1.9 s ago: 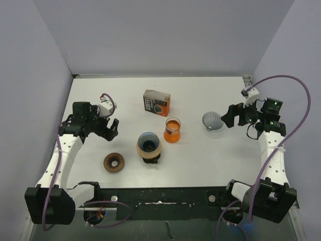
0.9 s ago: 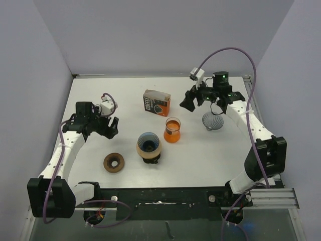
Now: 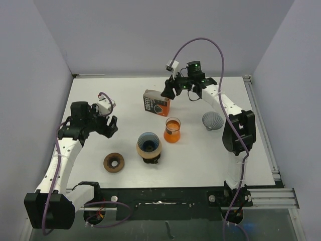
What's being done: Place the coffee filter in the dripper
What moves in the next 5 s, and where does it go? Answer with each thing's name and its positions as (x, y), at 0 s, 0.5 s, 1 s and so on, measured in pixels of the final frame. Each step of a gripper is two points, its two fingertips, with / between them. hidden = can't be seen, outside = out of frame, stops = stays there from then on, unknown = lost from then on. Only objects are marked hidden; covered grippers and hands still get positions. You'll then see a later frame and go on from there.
white paper coffee filter: (157, 97) (157, 97) (157, 92) (166, 90) (174, 103) (178, 116) (181, 120) (183, 119) (182, 121) (181, 126) (181, 128)
robot's left gripper: (107, 121)/(117, 128) (107, 120)/(117, 127) (107, 120)/(117, 127) (109, 108)/(119, 116) (144, 94)/(149, 109) (168, 113)/(168, 126) (173, 118)/(173, 121) (176, 119)/(176, 119) (176, 120)/(176, 120) (171, 118)/(171, 128) (168, 116)/(168, 125)
robot's right gripper: (161, 94)/(165, 87) (162, 93)/(163, 92) (163, 88)/(163, 88) (171, 80)/(171, 80) (186, 100)/(186, 100) (186, 113)/(186, 113) (191, 115)/(191, 115) (192, 122)/(193, 113) (190, 117)/(190, 117) (192, 121)/(192, 121) (192, 124)/(192, 124)

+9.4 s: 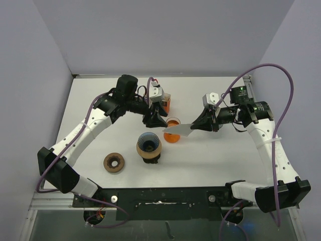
robot's left gripper: (168, 116)/(168, 124) (168, 117)/(168, 125) (169, 119)/(169, 127) (171, 121)/(170, 127) (170, 121)/(170, 126) (169, 119)/(169, 124) (168, 116)/(168, 123) (170, 119)/(170, 126) (171, 120)/(170, 127) (173, 123)/(172, 129) (174, 122)/(174, 126)

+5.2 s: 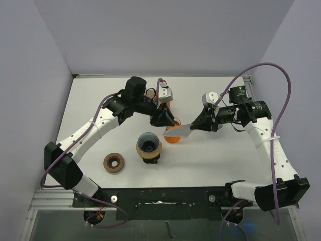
robot's left gripper: (174, 120)/(174, 123) (172, 118)/(172, 125) (170, 119)/(170, 127) (170, 121)/(169, 129) (169, 121)/(169, 129) (168, 121)/(168, 129) (169, 121)/(168, 128) (171, 123)/(170, 130) (172, 125)/(172, 131) (171, 124)/(171, 127) (168, 115)/(168, 123)

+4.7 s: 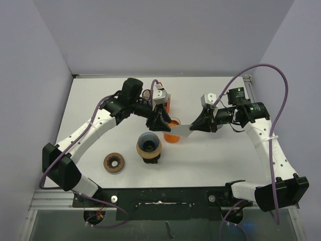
robot's left gripper: (171, 122)/(171, 128) (168, 116)/(168, 123) (170, 119)/(170, 126) (168, 118)/(168, 125) (169, 118)/(169, 125) (170, 119)/(170, 126) (170, 121)/(170, 124) (171, 121)/(171, 123) (172, 122)/(172, 123) (171, 121)/(171, 121) (171, 120)/(171, 120)
robot's right gripper: (189, 127)/(189, 127) (189, 128)/(189, 128) (189, 128)/(189, 128) (189, 128)/(189, 128) (189, 128)/(189, 128) (189, 128)/(189, 128) (189, 128)/(189, 128) (189, 128)/(189, 128) (189, 128)/(189, 128) (187, 128)/(187, 122) (183, 123)/(183, 123)

